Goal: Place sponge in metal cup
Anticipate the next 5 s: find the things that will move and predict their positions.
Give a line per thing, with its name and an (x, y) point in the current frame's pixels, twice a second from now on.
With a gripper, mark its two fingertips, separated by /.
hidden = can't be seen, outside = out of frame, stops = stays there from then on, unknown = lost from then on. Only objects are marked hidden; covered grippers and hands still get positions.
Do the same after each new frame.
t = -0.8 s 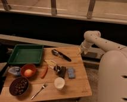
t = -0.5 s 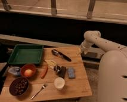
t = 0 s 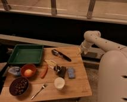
robot's right gripper: (78, 54)/(86, 53) (78, 54)/(86, 53) (78, 54)/(86, 53) (79, 56)/(87, 54) (79, 59)/(87, 57) (77, 65)/(85, 63) (76, 66)/(84, 64) (73, 68)/(81, 65) (72, 70)/(79, 68) (69, 73)/(77, 71) (71, 73)/(74, 72)

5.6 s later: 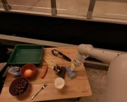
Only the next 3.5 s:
blue sponge: (71, 72) (72, 69) (68, 65) (61, 66) (58, 67) (55, 68) (56, 67) (57, 66)
robot's right gripper: (73, 71)/(74, 70) (74, 66)/(76, 66) (71, 63)/(72, 62) (63, 63)/(65, 62) (59, 65)/(60, 64) (55, 67)/(60, 62) (55, 66)/(62, 61) (58, 65)/(65, 60)

